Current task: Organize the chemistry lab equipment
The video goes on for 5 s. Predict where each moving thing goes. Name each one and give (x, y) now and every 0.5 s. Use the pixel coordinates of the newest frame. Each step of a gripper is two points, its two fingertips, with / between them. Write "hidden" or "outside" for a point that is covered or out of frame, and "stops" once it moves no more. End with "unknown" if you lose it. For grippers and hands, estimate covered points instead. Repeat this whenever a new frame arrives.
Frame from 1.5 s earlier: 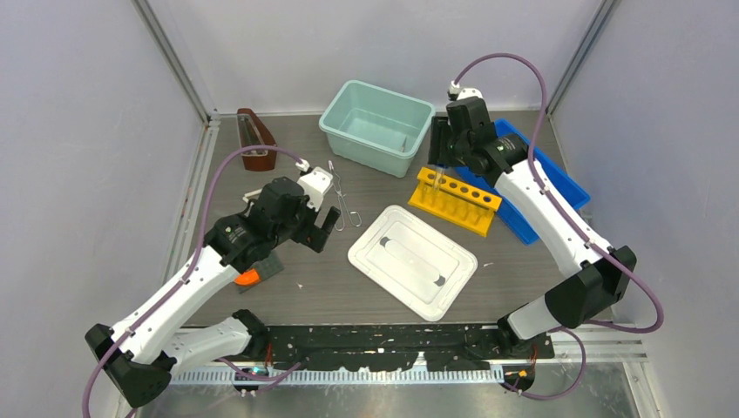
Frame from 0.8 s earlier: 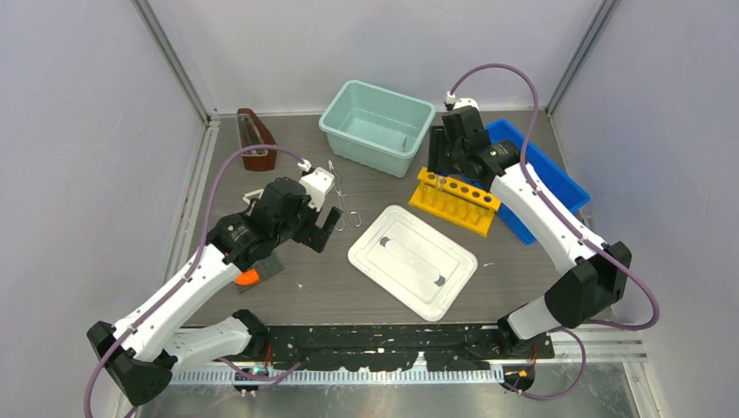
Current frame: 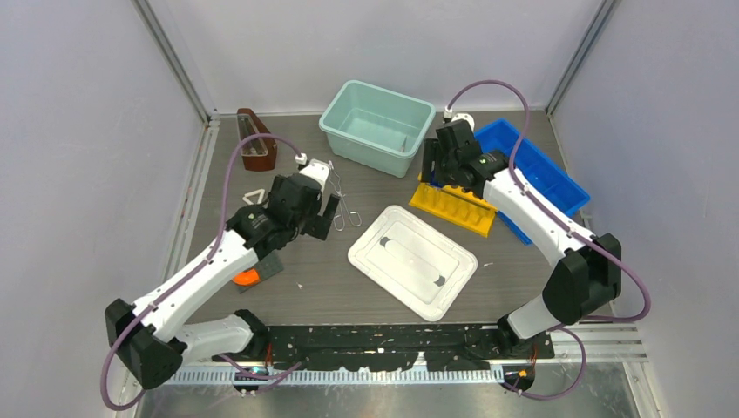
white clay triangle: (253, 199) (253, 199) (253, 199) (253, 198) (259, 194) (264, 189) (285, 191) (317, 201) (321, 207) (323, 208) (349, 181)
robot's left gripper: (286, 208)/(322, 220) (260, 201)/(290, 200) (247, 193)/(268, 188) (257, 197)/(270, 195) (263, 198)/(269, 197) (271, 196)/(273, 196) (288, 171)/(290, 171) (320, 200)/(322, 200) (325, 206)/(327, 207) (325, 206)/(327, 207) (313, 200)/(340, 210)
robot's right gripper: (426, 175)/(454, 176) (430, 173)/(460, 176) (430, 179)/(458, 182) (432, 181)/(459, 184) (432, 182)/(459, 185) (432, 181)/(459, 185) (417, 182)/(440, 188) (366, 186)/(381, 192) (320, 185)/(332, 190) (326, 191)/(326, 191) (346, 173)/(346, 173)

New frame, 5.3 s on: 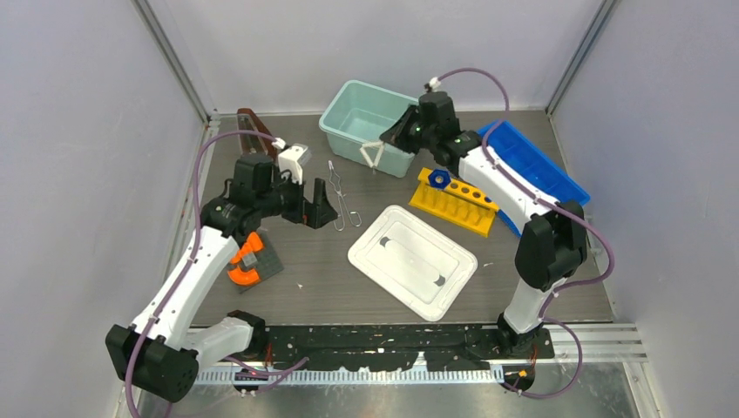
white clay triangle: (373, 155) (386, 119) (395, 140) hidden hidden hidden hidden hidden hidden hidden hidden
robot's left gripper: (309, 203)/(336, 213) (302, 204)/(332, 213) (293, 205)/(324, 213) (292, 209)/(320, 208) (312, 189)/(328, 185) (328, 177)/(341, 173) (326, 172)/(339, 169) (325, 168)/(336, 165) (327, 164)/(335, 161) (332, 163)/(335, 161) (324, 169)/(326, 168)
robot's right gripper: (381, 139)/(381, 139) (396, 105)/(396, 105) (392, 113)/(398, 116) (404, 119)/(423, 125) (425, 158)/(445, 162) (435, 173)/(455, 177) (437, 180)/(456, 183) stops

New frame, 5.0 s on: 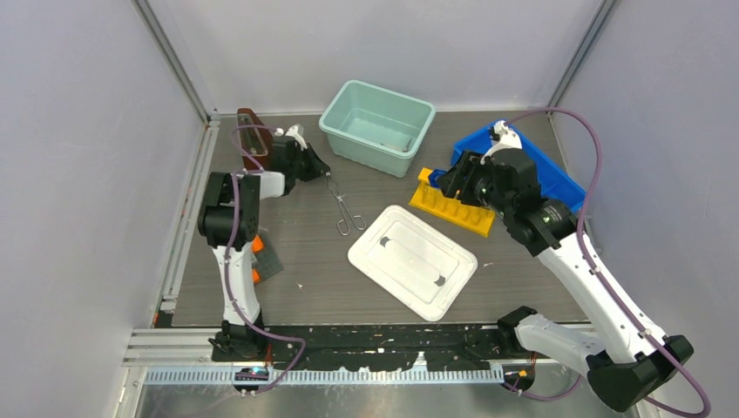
metal crucible tongs: (343, 206) (335, 198) (335, 185) (333, 188) (330, 189) hidden hidden (331, 163) (352, 148) (355, 136) (370, 103)
teal plastic bin: (376, 127) (376, 127) (376, 127) (376, 127) (376, 127) (376, 127) (376, 127) (376, 127) (383, 122) (388, 119) (389, 119)
robot's left gripper: (326, 168)/(327, 168) (305, 161)/(307, 160) (296, 157)/(298, 157) (293, 166)/(295, 165) (292, 172)/(294, 171) (293, 177)/(295, 176) (290, 170)/(292, 169) (290, 160)/(292, 158) (291, 148)/(300, 140) (279, 156)/(293, 146) (283, 178)/(298, 169)
robot's right gripper: (438, 180)/(457, 184) (440, 180)/(458, 184) (425, 185)/(443, 188) (387, 184)/(406, 181) (340, 205)/(353, 189) (336, 195)/(337, 192) (335, 180)/(335, 180) (339, 165)/(339, 165) (364, 148)/(364, 147) (365, 138)/(365, 138) (385, 106)/(385, 106)

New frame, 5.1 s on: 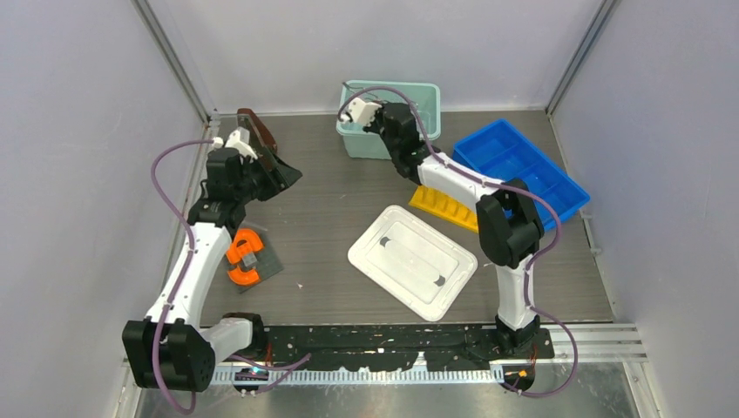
clear glass test tube: (244, 222) (244, 222) (244, 222) (244, 222) (244, 222) (244, 222) (244, 222) (244, 222) (246, 222) (252, 216) (260, 195)
robot's left gripper: (284, 181)/(299, 172) (283, 190)/(300, 183) (278, 194)/(298, 187) (254, 202)/(275, 190) (226, 196)/(242, 182) (220, 204)/(234, 190) (223, 216)/(234, 204) (220, 219)/(230, 207) (226, 218)/(230, 211) (235, 210)/(238, 205) (243, 181)/(247, 177)
robot's right gripper: (387, 104)/(387, 104) (392, 107)/(393, 104) (391, 114)/(396, 106) (374, 114)/(382, 104) (384, 165)/(396, 158) (427, 185)/(440, 180) (426, 193)/(440, 188) (425, 195)/(439, 190) (427, 193)/(442, 189) (427, 193)/(442, 189) (419, 191)/(433, 189)

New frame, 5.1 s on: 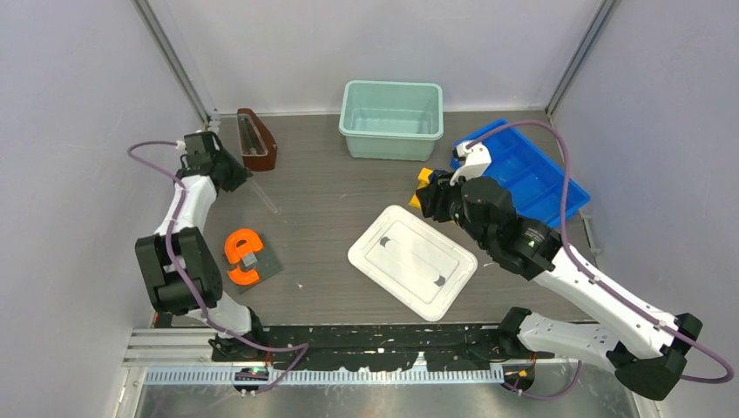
clear glass test tube: (261, 193) (308, 179) (333, 204) (340, 218) (340, 220) (339, 220) (367, 192) (414, 149) (445, 136) (446, 148) (440, 154)
robot's left gripper: (246, 178)/(250, 174) (302, 159)/(308, 158) (341, 184)/(346, 188) (348, 199)/(351, 203) (350, 200)/(353, 205) (349, 200)/(353, 205) (334, 193)/(358, 216) (322, 196)/(349, 217) (319, 199)/(347, 220) stops
robot's right gripper: (418, 191)/(432, 189) (401, 183)/(417, 182) (376, 171)/(392, 172) (352, 189)/(367, 193) (349, 190)/(357, 193) (350, 190)/(355, 192) (375, 167)/(380, 170) (424, 130)/(431, 131) (451, 117)/(459, 118) (447, 126)/(455, 127) (440, 132)/(448, 132)

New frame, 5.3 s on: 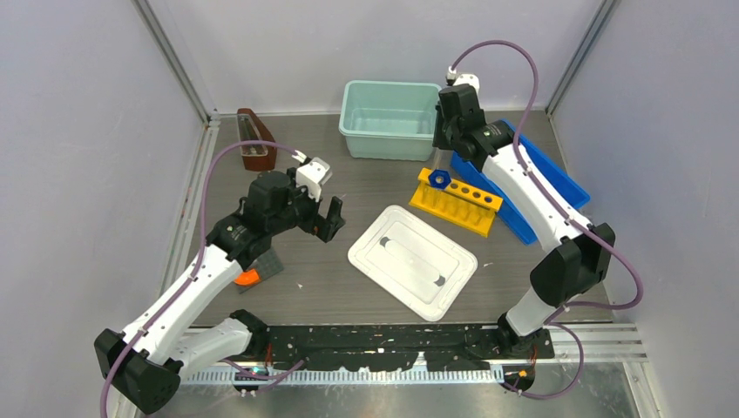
clear glass test tube: (438, 158) (435, 162) (433, 167) (432, 173) (432, 173) (433, 173) (433, 173) (433, 173) (433, 173) (433, 173) hidden
white plastic lid: (412, 262) (412, 262) (412, 262) (412, 262) (412, 262) (412, 262) (412, 262) (412, 262) (412, 262) (404, 260) (383, 251)
robot's left gripper: (317, 199)/(345, 220) (315, 199)/(344, 219) (315, 199)/(344, 220) (316, 200)/(345, 220) (316, 200)/(345, 220) (303, 198)/(336, 212) (298, 205)/(327, 209) (345, 228)/(359, 233) (349, 243)/(358, 246) (346, 252)/(347, 252) (320, 239)/(321, 239)
robot's right gripper: (439, 136)/(447, 136) (437, 139)/(444, 139) (433, 148)/(440, 149) (430, 154)/(438, 154) (423, 149)/(448, 151) (435, 155)/(472, 159) (435, 179)/(470, 184) (436, 183)/(469, 186) (446, 178)/(480, 183) (440, 182)/(469, 185) (418, 184)/(447, 176)

